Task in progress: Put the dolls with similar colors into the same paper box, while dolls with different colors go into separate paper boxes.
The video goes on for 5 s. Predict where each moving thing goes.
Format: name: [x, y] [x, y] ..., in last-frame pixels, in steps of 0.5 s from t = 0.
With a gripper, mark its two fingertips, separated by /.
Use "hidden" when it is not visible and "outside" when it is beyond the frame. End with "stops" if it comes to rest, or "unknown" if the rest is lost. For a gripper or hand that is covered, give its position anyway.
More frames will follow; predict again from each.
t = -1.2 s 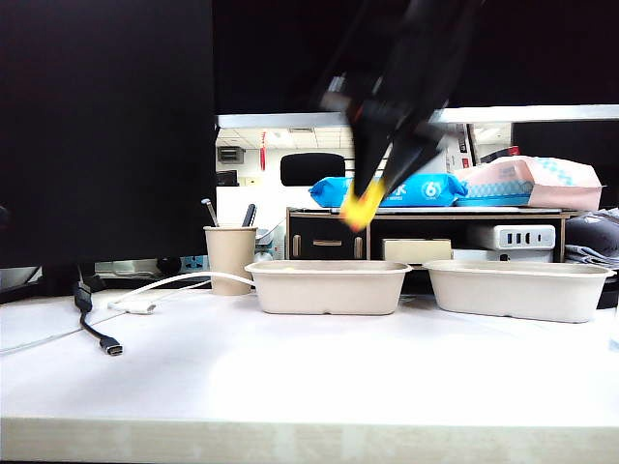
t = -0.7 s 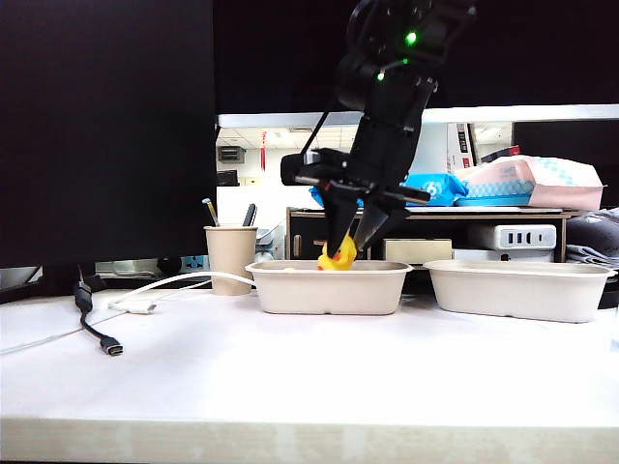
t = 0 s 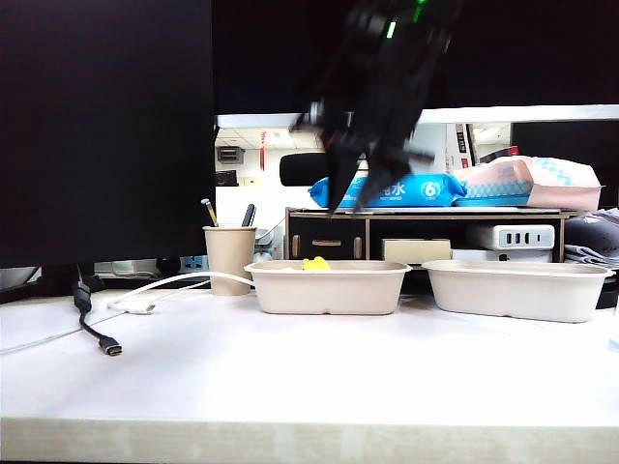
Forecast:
robot's right gripper: [329, 216]/[351, 220] [340, 127]/[341, 128] outside outside outside outside outside outside outside outside outside

